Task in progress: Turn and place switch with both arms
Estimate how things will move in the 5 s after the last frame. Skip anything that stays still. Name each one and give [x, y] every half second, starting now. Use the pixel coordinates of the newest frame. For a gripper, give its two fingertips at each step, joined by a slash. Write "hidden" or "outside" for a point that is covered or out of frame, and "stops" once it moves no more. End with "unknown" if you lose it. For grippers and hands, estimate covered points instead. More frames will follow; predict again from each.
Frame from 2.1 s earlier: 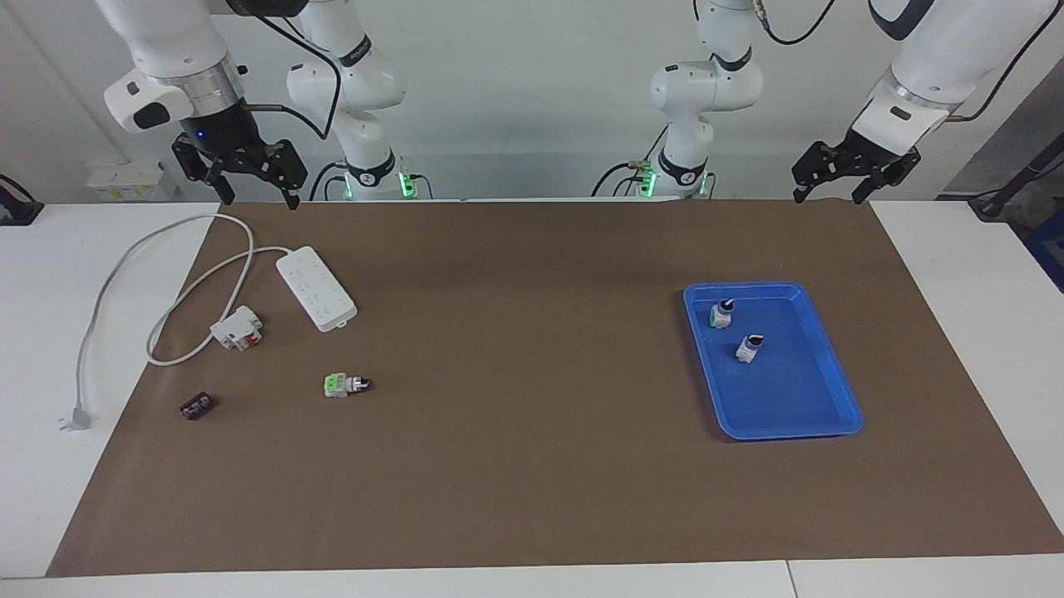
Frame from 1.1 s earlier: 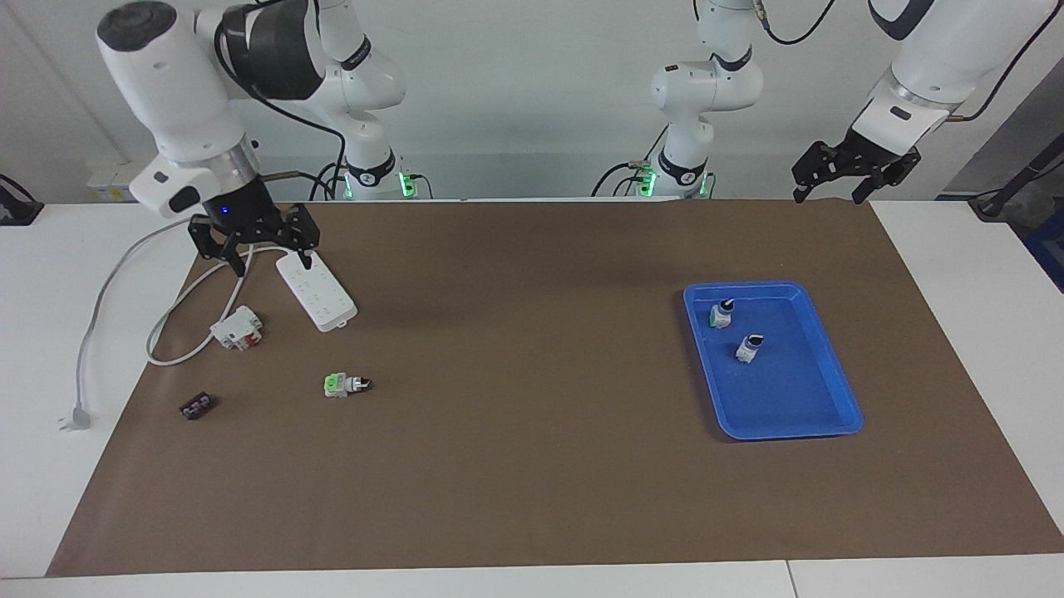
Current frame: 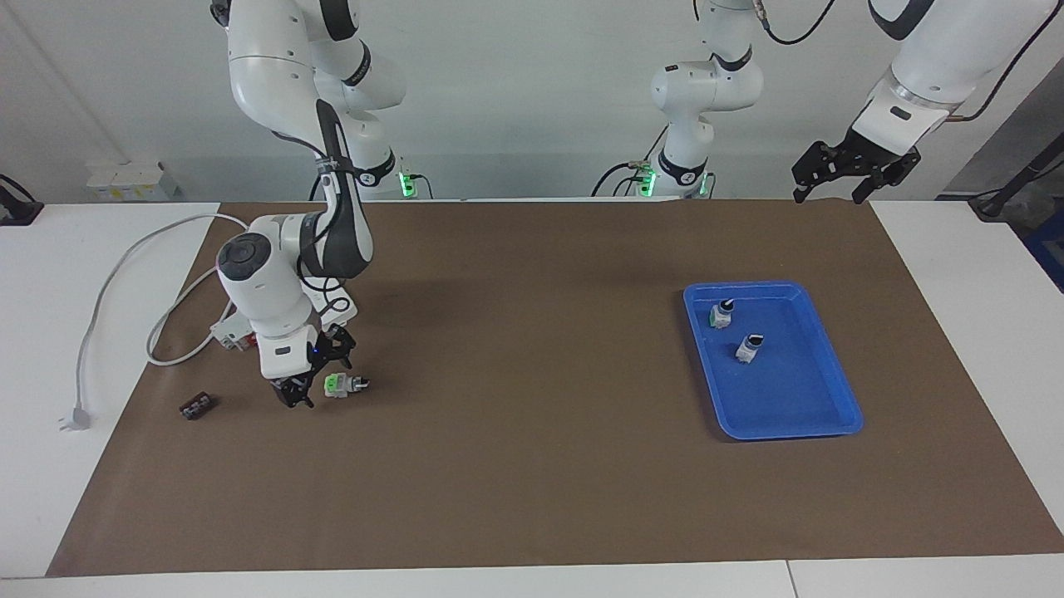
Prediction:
green and white rotary switch: [346, 385] [344, 387] [393, 364] [447, 339] [501, 310] [542, 293] [560, 291] [572, 290] [595, 282] [609, 277] [609, 277]
robot's left gripper: [801, 197]/[856, 197] [801, 197]/[856, 197] [801, 197]/[856, 197] [801, 197]/[856, 197] [801, 197]/[856, 197] [801, 197]/[856, 197] [801, 197]/[856, 197] [786, 199]/[842, 199] [744, 220]/[800, 225] [689, 238]/[728, 250] [647, 243]/[670, 261]
robot's right gripper: [312, 405]/[347, 370] [328, 406]/[346, 382] [363, 391]/[373, 368] [450, 359]/[457, 335] [502, 333]/[506, 308] [543, 318]/[546, 293] [556, 317]/[560, 293] [568, 315]/[572, 292] [593, 305]/[597, 284] [602, 303]/[606, 281] [602, 303]/[606, 281]

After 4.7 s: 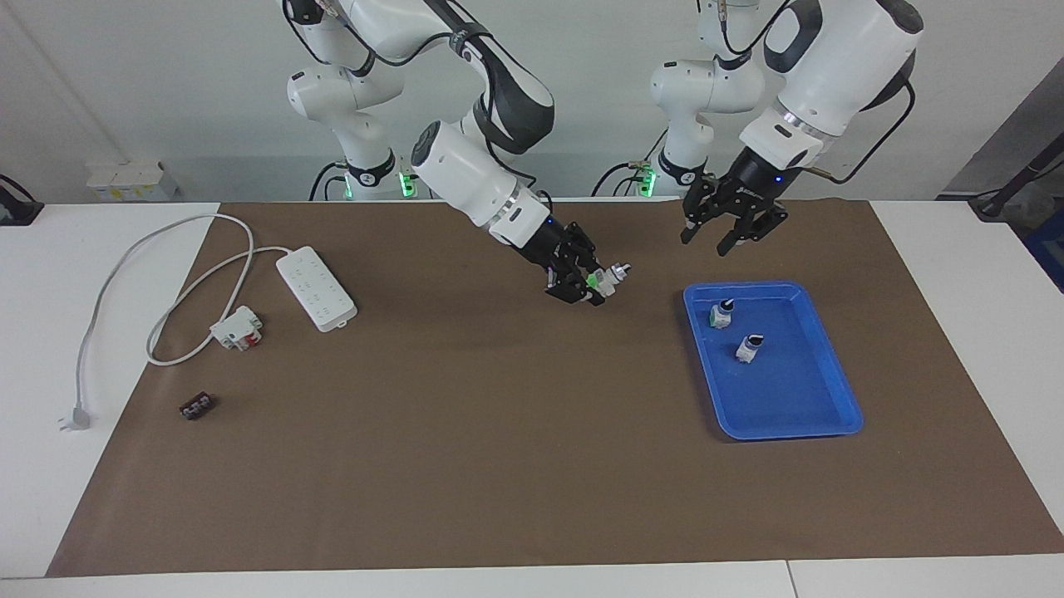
robot's left gripper: [662, 237]/[694, 253] [629, 250]/[645, 264] [623, 260]/[638, 274] [621, 265]/[634, 278] [622, 265]/[631, 273] [628, 262]/[632, 265] [627, 253]/[631, 255] [625, 248]/[627, 248] stops

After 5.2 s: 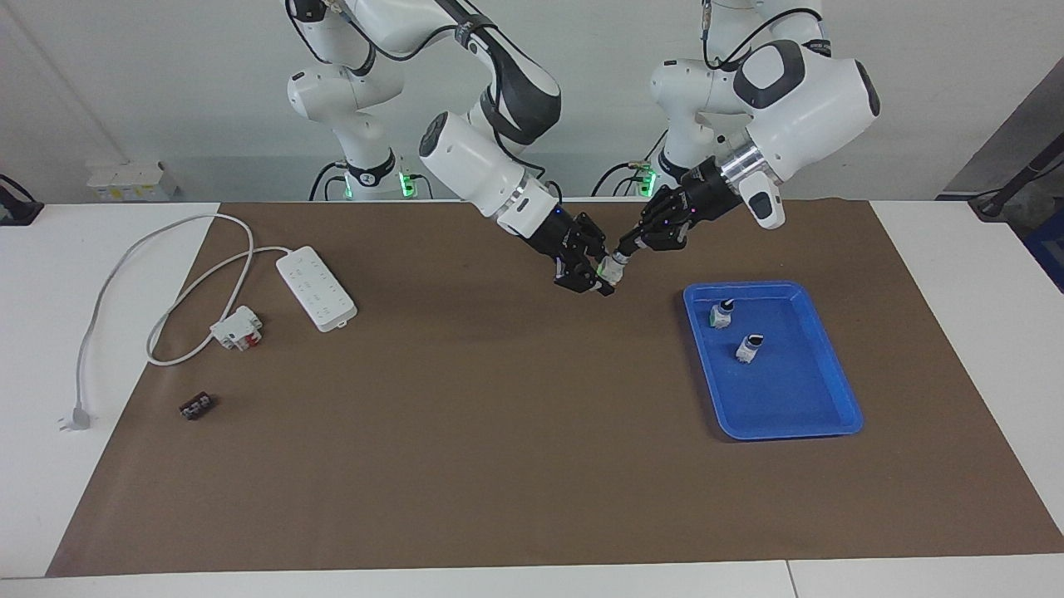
green and white rotary switch: [612, 266] [612, 266] [613, 266] [630, 272] [660, 287] [694, 305] [737, 324] [729, 337] stops
robot's left gripper: [625, 249]/[624, 245] [625, 249]/[625, 246] [626, 248]/[626, 244] [644, 252]/[643, 248] [671, 270]/[671, 266] [722, 298]/[723, 295] [746, 306]/[749, 305] [740, 324]/[744, 323] [729, 331]/[738, 331] [754, 308]/[803, 315] [787, 243]/[848, 251]
robot's right gripper: [611, 293]/[616, 273] [611, 293]/[616, 273] [605, 299]/[613, 271] [585, 312]/[602, 270] [480, 354]/[517, 311] [384, 383]/[438, 347] [340, 368]/[405, 347] [302, 327]/[369, 320] [282, 283]/[346, 283] [261, 263]/[324, 266] [255, 239]/[317, 244]

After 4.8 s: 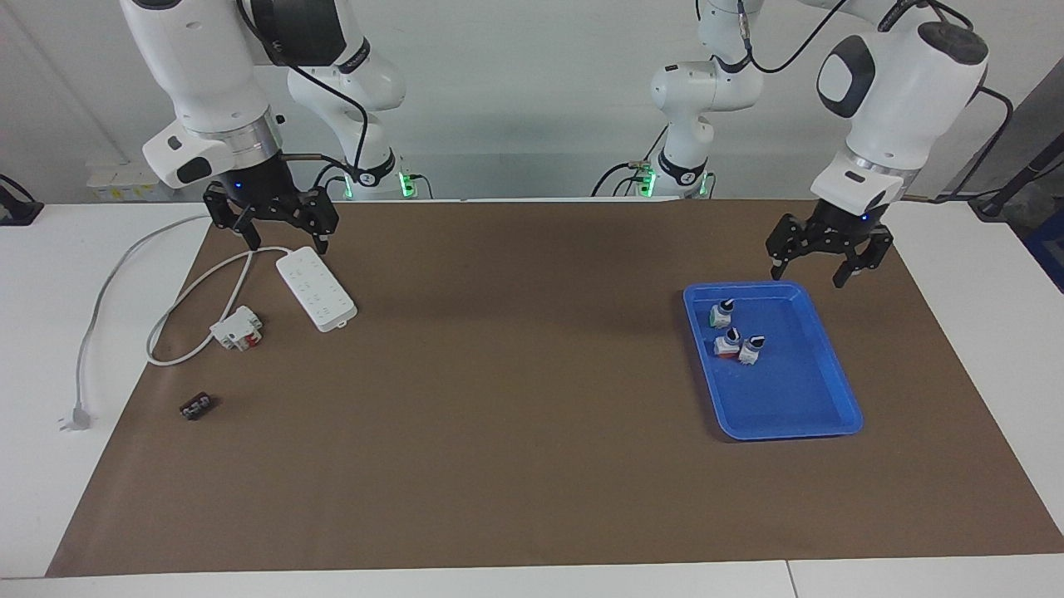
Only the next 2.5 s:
robot's left gripper: [778, 277]/[835, 283] [798, 213]/[862, 222] [795, 215]/[857, 223] [791, 208]/[852, 216] [788, 196]/[849, 204] [791, 192]/[851, 199]
robot's right gripper: [259, 247]/[322, 250] [239, 225]/[300, 231] stops

